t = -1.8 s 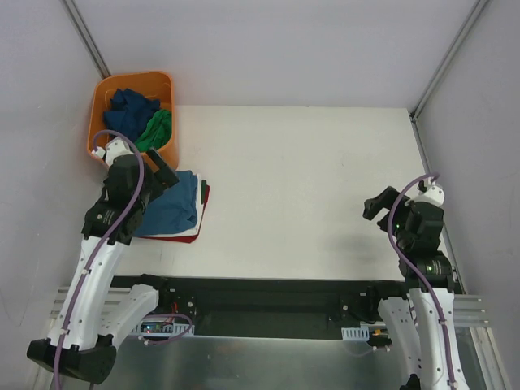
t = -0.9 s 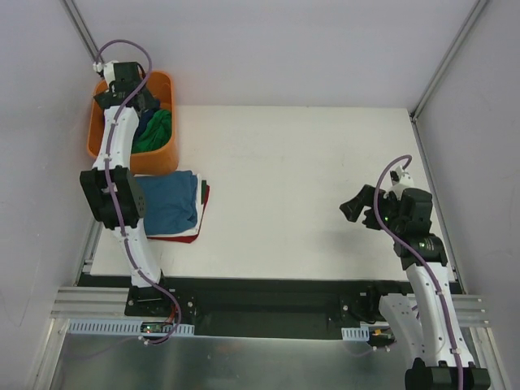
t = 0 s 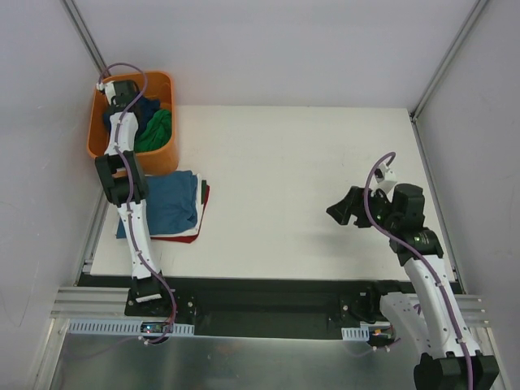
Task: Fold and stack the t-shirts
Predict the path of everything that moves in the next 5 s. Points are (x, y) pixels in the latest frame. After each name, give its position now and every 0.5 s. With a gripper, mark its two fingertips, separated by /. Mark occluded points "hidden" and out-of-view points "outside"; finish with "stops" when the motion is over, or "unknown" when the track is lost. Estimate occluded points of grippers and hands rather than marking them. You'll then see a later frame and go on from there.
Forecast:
dark blue Mickey Mouse t-shirt: (131, 115) (138, 113) (146, 105) (165, 89) (216, 111) (271, 142) (307, 184) (326, 214) (321, 215) (317, 216) (317, 216)
robot's left gripper: (127, 125)/(128, 125) (129, 103)/(130, 103) (156, 98)/(158, 98) (151, 56)/(152, 55) (233, 89)/(235, 89) (298, 114)/(299, 114) (315, 168)/(316, 169) (277, 208)/(278, 208) (243, 218)/(271, 223) (227, 239)/(249, 240) (243, 240)/(253, 239)
robot's right gripper: (328, 209)/(349, 209) (324, 211)/(344, 208) (323, 213)/(342, 208) (324, 201)/(344, 205) (304, 192)/(321, 194) (306, 189)/(323, 190) (322, 186)/(342, 187) (317, 192)/(340, 196) (348, 219)/(376, 231) (364, 234)/(391, 251) (360, 235)/(387, 251)

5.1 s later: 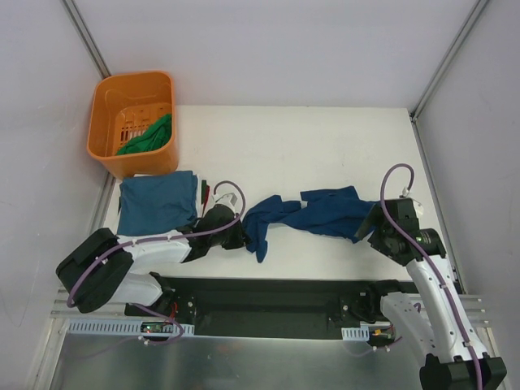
dark blue Mickey Mouse t-shirt: (317, 216) (308, 219) (296, 222) (296, 222) (298, 219) (318, 201) (333, 231) (337, 217) (339, 209) stops
robot's left gripper: (250, 240)/(251, 239) (239, 226)/(239, 226) (227, 227)/(228, 227) (227, 227)/(227, 227) (222, 218)/(223, 218) (189, 187)/(189, 187) (174, 186)/(175, 187) (214, 168)/(223, 166) (215, 184)/(241, 177) (219, 228)/(238, 222) (233, 229)/(238, 227)
robot's right gripper: (360, 236)/(387, 251) (360, 232)/(387, 248) (366, 210)/(387, 229) (360, 209)/(364, 213) (372, 194)/(372, 194) (433, 173)/(433, 173) (466, 187)/(466, 187) (404, 151)/(406, 152) (371, 161)/(399, 171) (368, 210)/(394, 225) (369, 218)/(396, 233)

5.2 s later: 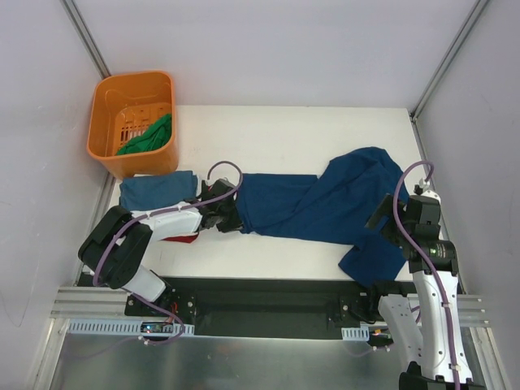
dark blue Mickey Mouse t-shirt: (340, 208) (338, 210) (335, 209) (323, 192) (312, 178) (309, 179) (309, 180) (309, 180) (311, 181) (318, 190) (324, 215)
robot's left gripper: (241, 228)/(243, 227) (236, 230)/(237, 229) (226, 229)/(226, 229) (223, 224)/(223, 224) (226, 208)/(226, 208) (221, 218)/(222, 218) (222, 219)/(223, 219) (223, 220)/(224, 220) (225, 218)/(225, 217) (224, 199)/(225, 199) (174, 173)/(174, 173)
robot's right gripper: (369, 220)/(396, 235) (361, 229)/(386, 244) (349, 241)/(373, 256) (344, 203)/(367, 216) (339, 174)/(361, 186) (366, 206)/(391, 220) (371, 217)/(388, 226) (371, 211)/(383, 216) (368, 211)/(368, 211) (404, 179)/(404, 179) (496, 172)/(496, 172)

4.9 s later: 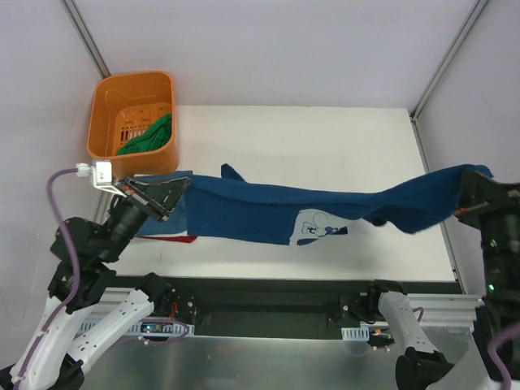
dark blue Mickey Mouse t-shirt: (321, 207) (333, 236) (301, 216) (301, 207) (301, 201) (301, 178) (307, 210) (305, 216) (309, 211) stops
robot's left gripper: (189, 176)/(189, 176) (154, 177)/(154, 177) (200, 137)/(201, 137) (227, 137)/(228, 137) (228, 139)/(229, 139) (199, 112)/(199, 112) (106, 146)/(107, 147) (193, 106)/(194, 106) (237, 138)/(237, 138) (238, 136)/(238, 136) (229, 141)/(230, 141)
robot's right gripper: (471, 167)/(472, 167) (518, 177)/(518, 177) (435, 125)/(435, 126) (376, 135)/(376, 135) (375, 141)/(375, 141) (425, 104)/(425, 104) outside (469, 94)/(470, 94) (380, 129)/(380, 129) (377, 138)/(377, 138) (387, 150)/(387, 150)

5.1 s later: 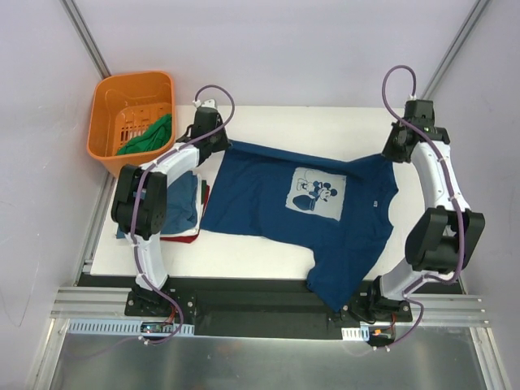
dark blue Mickey Mouse t-shirt: (309, 211) (310, 214) (310, 215) (311, 215) (313, 210) (319, 198) (321, 194) stops
robot's left gripper: (228, 142)/(229, 141) (222, 158)/(223, 158) (208, 155)/(233, 149) (225, 167)/(247, 161) (230, 164)/(251, 157) (234, 157)/(255, 147) (237, 151)/(261, 144) (216, 190)/(242, 188) (210, 217)/(235, 212) (208, 230)/(228, 221) (211, 226)/(224, 218)
robot's right gripper: (387, 158)/(387, 158) (387, 197)/(388, 197) (369, 210)/(398, 224) (355, 190)/(381, 200) (358, 172)/(379, 186) (368, 154)/(385, 170) (368, 148)/(393, 159) (375, 197)/(404, 211) (365, 224)/(392, 238) (363, 228)/(389, 242) (363, 227)/(389, 241)

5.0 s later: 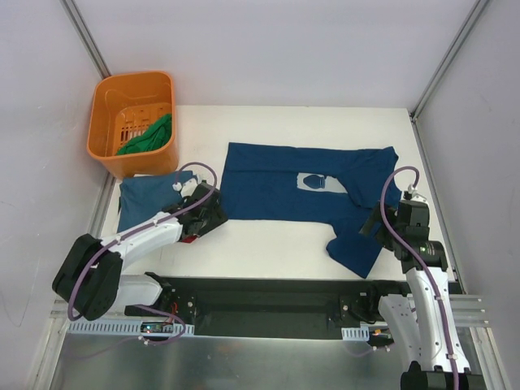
dark blue Mickey Mouse t-shirt: (321, 194) (321, 194) (321, 194) (321, 194) (321, 194) (321, 194) (316, 196) (308, 199) (306, 191) (304, 186) (303, 183)
robot's left gripper: (211, 226)/(224, 219) (216, 220)/(222, 215) (218, 214)/(220, 213) (221, 212)/(221, 212) (221, 210)/(222, 210) (222, 210)/(222, 209) (218, 216)/(218, 216) (214, 222)/(214, 222) (218, 197)/(218, 197) (216, 183)/(216, 182) (210, 180)/(229, 168)
robot's right gripper: (363, 227)/(389, 241) (361, 228)/(387, 242) (360, 229)/(386, 243) (356, 235)/(382, 248) (346, 253)/(373, 268) (347, 259)/(360, 265) (353, 262)/(354, 262) (359, 255)/(360, 256) (364, 202)/(364, 203) (365, 170)/(365, 170) (350, 154)/(369, 161)

